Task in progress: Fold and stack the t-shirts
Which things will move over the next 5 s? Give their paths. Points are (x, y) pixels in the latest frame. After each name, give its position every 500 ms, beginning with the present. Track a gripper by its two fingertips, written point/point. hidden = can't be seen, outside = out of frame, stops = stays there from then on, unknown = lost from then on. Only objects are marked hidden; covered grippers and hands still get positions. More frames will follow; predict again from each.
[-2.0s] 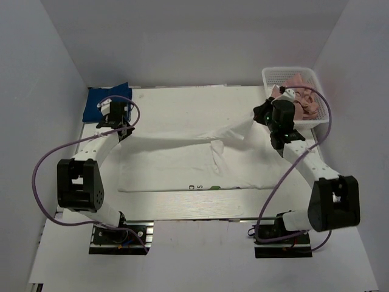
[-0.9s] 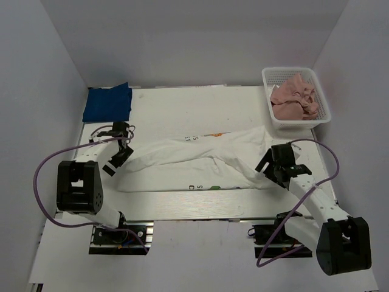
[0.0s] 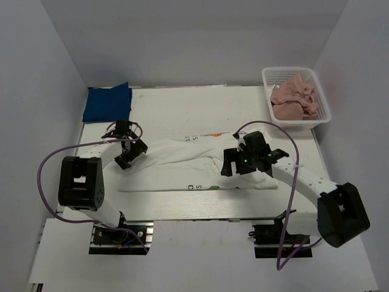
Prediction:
white printed t-shirt: (199, 162) (198, 161) (196, 160) (196, 160) (196, 160) (196, 160) (196, 160) (196, 160) (198, 161) (198, 161) (191, 151)
robot's left gripper: (130, 165)/(144, 153) (128, 165)/(142, 152) (126, 165)/(141, 153) (126, 163)/(141, 151) (124, 160)/(139, 148) (123, 158)/(138, 146) (124, 160)/(138, 148) (124, 161)/(138, 149) (124, 161)/(138, 149) (123, 162)/(137, 150) (130, 186)/(146, 174)
robot's right gripper: (222, 173)/(237, 170) (227, 170)/(244, 166) (237, 164)/(238, 164) (228, 165)/(228, 165) (219, 174)/(235, 168) (234, 165)/(250, 166) (243, 175)/(244, 176) (255, 173)/(255, 173) (248, 165)/(266, 168) (234, 161)/(251, 163) (231, 131)/(246, 137)

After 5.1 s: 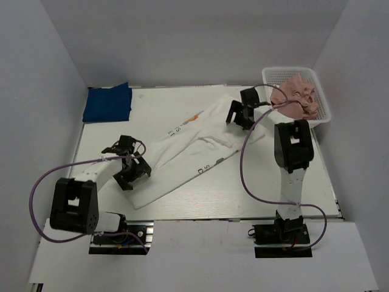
white printed t-shirt: (190, 149) (184, 151) (185, 151) (192, 149) (202, 145) (202, 145) (202, 145) (202, 145) (202, 137) (202, 127) (201, 123)
robot's left gripper: (133, 190)/(149, 178) (142, 175)/(161, 166) (148, 197)/(167, 192) (181, 198)/(197, 190) (200, 192)/(218, 192) (164, 192)/(184, 190) (177, 198)/(182, 198) (180, 199)/(180, 199) (182, 177)/(182, 177) (184, 138)/(184, 138) (181, 128)/(181, 128)
robot's right gripper: (227, 124)/(243, 129) (221, 116)/(236, 118) (207, 139)/(222, 144) (203, 109)/(215, 116) (210, 102)/(224, 106) (222, 138)/(239, 142) (219, 198)/(236, 200) (224, 208)/(224, 208) (222, 179)/(222, 179) (223, 143)/(223, 143) (223, 131)/(223, 131)

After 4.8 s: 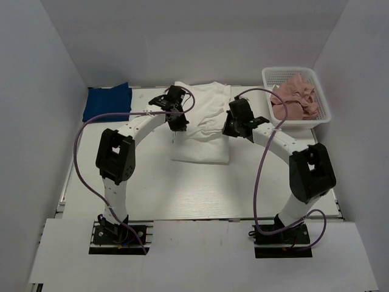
white printed t-shirt: (201, 123) (201, 122) (201, 121) (201, 121) (201, 121) (201, 121) (201, 122) (203, 127) (211, 142) (213, 146) (213, 146)
robot's left gripper: (184, 130)/(184, 130) (170, 124)/(186, 116) (152, 147)/(168, 137) (147, 173)/(164, 163) (150, 170)/(166, 161) (161, 159)/(175, 153) (173, 155)/(173, 155) (171, 162)/(171, 162) (170, 172)/(177, 170) (176, 187)/(181, 187) (180, 184)/(180, 184)
robot's right gripper: (224, 131)/(224, 131) (213, 120)/(228, 124) (191, 135)/(206, 134) (182, 126)/(197, 125) (190, 109)/(205, 109) (214, 136)/(230, 139) (218, 154)/(226, 157) (223, 162)/(223, 162) (227, 176)/(227, 176) (229, 186)/(229, 186) (229, 187)/(229, 187)

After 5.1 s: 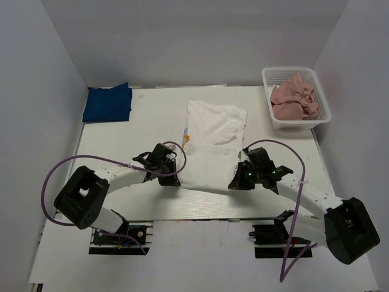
white printed t-shirt: (213, 146) (210, 144) (209, 134) (212, 132) (212, 130) (212, 129) (211, 130) (207, 130) (205, 130) stops
robot's left gripper: (180, 185)/(180, 185) (180, 161)/(180, 161) (182, 122)/(182, 122) (188, 105)/(188, 105) (190, 104)/(190, 104) (182, 94)/(198, 92) (198, 125)/(213, 124) (190, 134)/(204, 133) (193, 103)/(208, 102) (187, 106)/(202, 103) (181, 99)/(197, 96)
robot's right gripper: (229, 187)/(229, 187) (233, 168)/(233, 168) (239, 133)/(239, 133) (241, 116)/(241, 116) (239, 115)/(239, 115) (232, 106)/(246, 113) (223, 103)/(234, 110) (218, 109)/(228, 115) (217, 117)/(227, 120) (212, 148)/(220, 152) (213, 135)/(224, 136)

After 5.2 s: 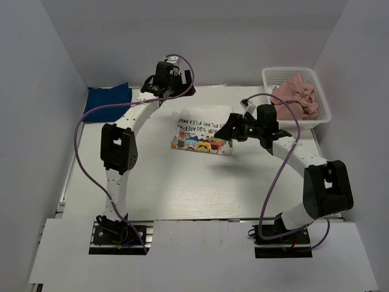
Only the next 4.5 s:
white printed t-shirt: (203, 130) (203, 130) (204, 129) (185, 126) (149, 113) (120, 96) (113, 95) (109, 100) stops
robot's left gripper: (178, 93)/(194, 91) (168, 127)/(184, 128) (182, 124)/(182, 124) (162, 118)/(162, 118) (127, 91)/(127, 91) (111, 69)/(111, 69) (95, 76)/(95, 76) (78, 88)/(95, 88) (98, 86)/(117, 82) (149, 158)/(165, 155)
robot's right gripper: (215, 135)/(225, 135) (219, 143)/(231, 144) (221, 145)/(234, 146) (228, 144)/(243, 144) (232, 143)/(249, 143) (230, 144)/(246, 145) (228, 140)/(243, 140) (225, 136)/(240, 137) (227, 135)/(242, 136) (231, 151)/(246, 154)

